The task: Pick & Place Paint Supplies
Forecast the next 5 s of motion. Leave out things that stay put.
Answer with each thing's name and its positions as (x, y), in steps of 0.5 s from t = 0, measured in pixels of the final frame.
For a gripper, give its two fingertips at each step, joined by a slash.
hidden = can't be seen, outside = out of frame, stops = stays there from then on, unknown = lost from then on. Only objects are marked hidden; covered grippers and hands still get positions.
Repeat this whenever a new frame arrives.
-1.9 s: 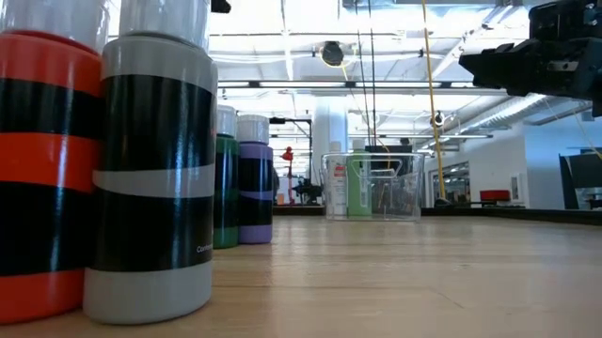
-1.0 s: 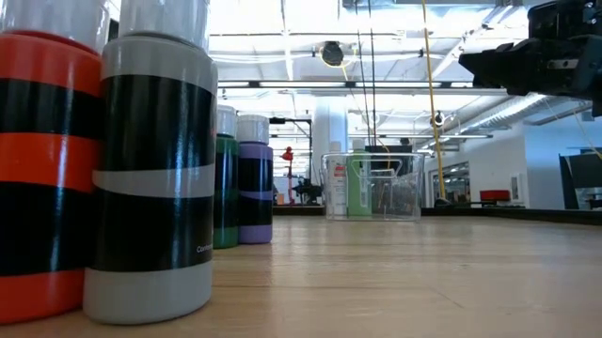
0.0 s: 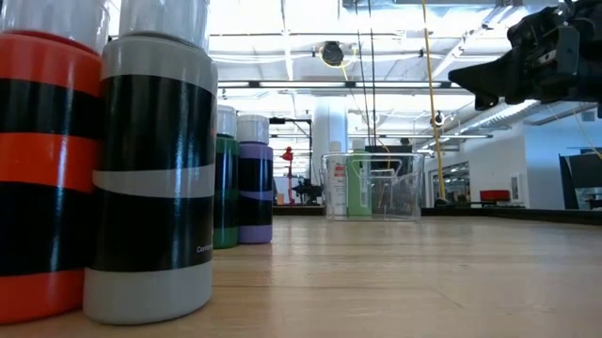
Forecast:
robot's left gripper: (176, 102)/(176, 102) (178, 106)/(178, 106) (178, 106)/(177, 106) (178, 106)/(177, 106) (178, 106)/(177, 106) (178, 106)/(177, 106) (178, 107)/(177, 107) (178, 100)/(178, 100) (169, 49)/(168, 48) (171, 60)/(170, 59) (177, 74)/(176, 74)
robot's right gripper: (453, 85)/(453, 85) (453, 82)/(453, 82) (453, 78)/(453, 78) (453, 79)/(453, 79) (453, 79)/(453, 79) (453, 79)/(453, 79) (453, 79)/(453, 79) (453, 78)/(453, 78) (449, 48)/(449, 48) (383, 51)/(383, 52) (305, 56)/(298, 65)

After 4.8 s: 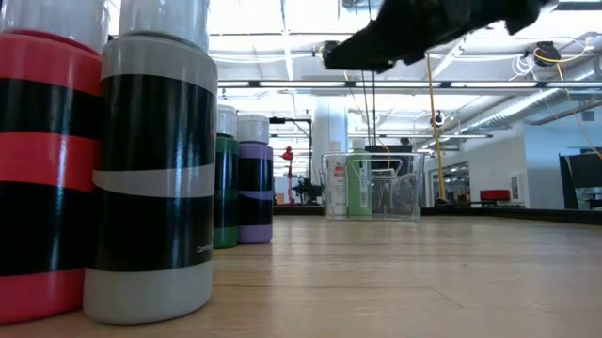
purple paint bottle: (254, 179) (254, 179) (254, 179) (253, 179) (252, 179) (252, 179) (253, 178) (280, 128) (338, 41) (359, 85) (352, 143)
robot's left gripper: (175, 68)/(175, 67) (177, 74)/(176, 74) (177, 77)/(177, 76) (177, 78)/(177, 77) (178, 80)/(177, 79) (178, 80)/(177, 79) (178, 80)/(177, 79) (178, 83)/(178, 82) stops
robot's right gripper: (331, 54)/(329, 60) (278, 57)/(268, 67) (257, 95)/(247, 105) (263, 143)/(254, 149) (260, 138)/(253, 144) (258, 136)/(252, 141) (257, 137)/(253, 140) (269, 78)/(264, 85) outside (361, 57)/(362, 58) (345, 121)/(349, 121)

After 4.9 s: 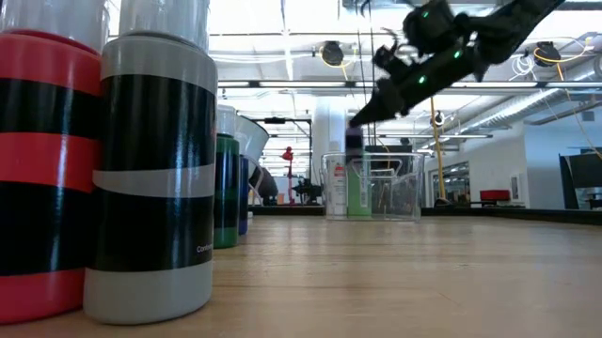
purple paint bottle: (354, 139) (347, 158) (340, 176) (338, 186) (339, 189) (340, 190) (340, 190) (335, 191) stops
robot's right gripper: (352, 112)/(355, 112) (339, 137)/(345, 136) (331, 153)/(336, 152) (337, 160)/(342, 159) (337, 159)/(342, 158) (337, 159)/(342, 159) (340, 159)/(346, 159) (331, 173)/(338, 172) (327, 166)/(335, 165) (348, 80)/(356, 83) (427, 70)/(426, 70)

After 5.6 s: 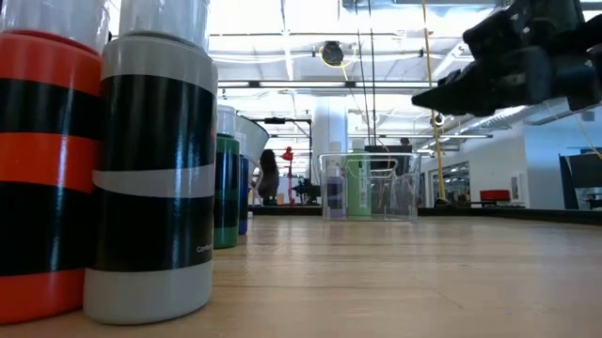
red paint bottle: (42, 158) (42, 158) (42, 158) (42, 158) (42, 158) (42, 158) (42, 158) (42, 158) (40, 156) (9, 80) (65, 29)
robot's left gripper: (180, 93)/(180, 93) (180, 94)/(180, 93) (176, 36)/(175, 34) outside outside (176, 32)/outside (168, 114)/(5, 12) (183, 127)/(75, 58) (161, 123)/(77, 72) (94, 112)/(31, 82) (110, 14)/outside
robot's right gripper: (411, 89)/(410, 89) (435, 53)/(435, 53) (450, 77)/(450, 77) (450, 73)/(450, 74) (450, 77)/(450, 78) (451, 82)/(450, 82) stops

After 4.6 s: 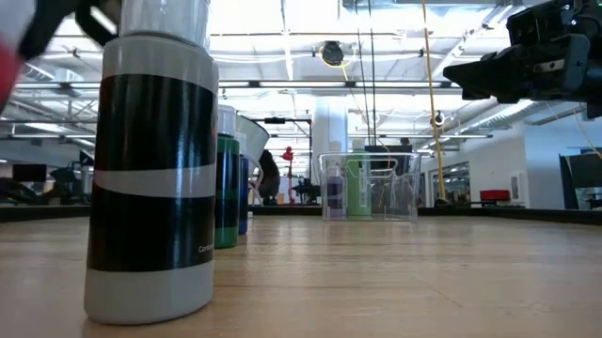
red paint bottle: (2, 61) (81, 21) hidden (317, 32) (340, 99) (354, 142) (353, 154) (352, 164) (354, 180) (355, 189) (355, 192)
robot's left gripper: (77, 98)/(15, 69) (122, 4)/outside (170, 11)/outside (303, 14)/(307, 6) (360, 89)/(364, 88) (355, 121)/(361, 121) (357, 129)/(364, 128) (354, 137)/(361, 137) (359, 156)/(366, 156) (358, 162)/(370, 162) (351, 115)/(361, 116)
robot's right gripper: (451, 83)/(450, 83) (451, 83)/(450, 83) (451, 83)/(450, 83) (451, 83)/(450, 83) (454, 102)/(453, 102) stops

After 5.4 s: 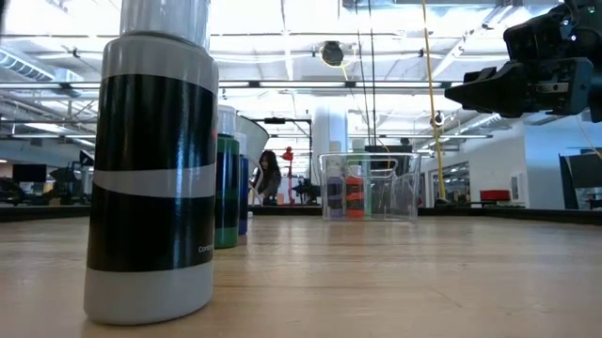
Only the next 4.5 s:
robot's left gripper: (282, 2)/(283, 2) (228, 50)/(228, 50) (194, 67)/(194, 67) (191, 60)/(191, 60) (198, 74)/(198, 74) (199, 82)/(199, 81) (199, 86)/(199, 86) stops
robot's right gripper: (454, 104)/(454, 104) (453, 102)/(453, 102) (437, 77)/(436, 77) (415, 37)/(415, 37) outside/(289, 10) outside outside/(143, 23) outside/(158, 54) (184, 4)/(143, 74) (175, 20)/(147, 66)

